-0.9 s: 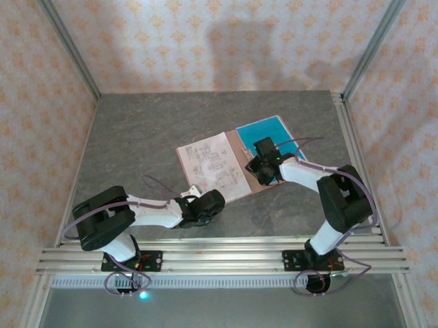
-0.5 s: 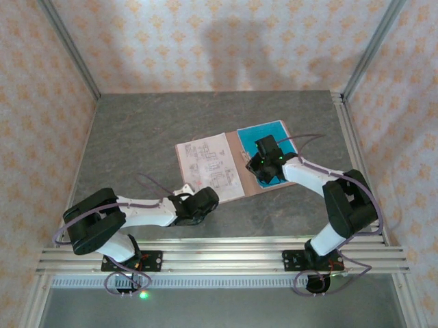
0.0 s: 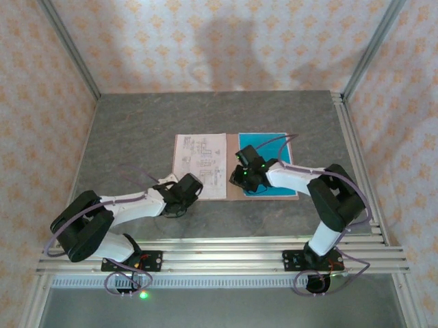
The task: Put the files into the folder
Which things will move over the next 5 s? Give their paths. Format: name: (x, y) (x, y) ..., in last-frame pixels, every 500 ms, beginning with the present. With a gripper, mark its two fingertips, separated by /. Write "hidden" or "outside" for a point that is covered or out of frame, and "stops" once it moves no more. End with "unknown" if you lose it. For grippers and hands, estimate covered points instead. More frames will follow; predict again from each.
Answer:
pink folder with papers: (233, 166) (233, 166) (233, 166) (233, 166) (233, 166) (232, 164) (230, 162) (230, 161) (227, 161) (217, 162) (211, 164)
robot's left gripper: (187, 198)/(188, 197) (164, 186)/(177, 177) (164, 192)/(178, 184) (163, 190)/(178, 181) (165, 187)/(180, 179) (164, 188)/(180, 179) (164, 187)/(179, 177) (168, 182)/(177, 174) (175, 168)/(177, 167) (172, 169)/(172, 169) (155, 171)/(155, 171)
robot's right gripper: (234, 181)/(238, 183) (227, 180)/(232, 182) (226, 180)/(232, 183) (224, 179)/(232, 183) (223, 176)/(231, 179) (226, 182)/(234, 185) (224, 180)/(232, 183) (224, 179)/(231, 183) (224, 179)/(231, 182) (218, 172)/(229, 177) (264, 170)/(270, 175)

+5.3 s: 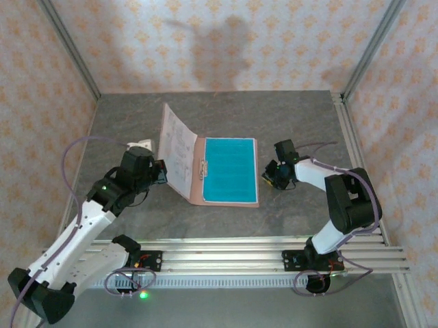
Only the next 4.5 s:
pink folder with papers: (210, 165) (222, 165) (229, 166) (229, 168) (230, 170) stops
robot's left gripper: (162, 165)/(162, 165) (200, 169)/(210, 171) (241, 182)/(257, 187) (235, 173)/(259, 176) (135, 163)/(164, 159) (122, 164)/(148, 161) (124, 157)/(148, 153) (126, 151)/(150, 147) stops
robot's right gripper: (265, 178)/(267, 180) (266, 181)/(267, 181) (267, 180)/(267, 180) (276, 161)/(293, 173) (311, 156)/(337, 167) (303, 162)/(327, 168) (301, 154)/(324, 161) (300, 148)/(323, 155) stops

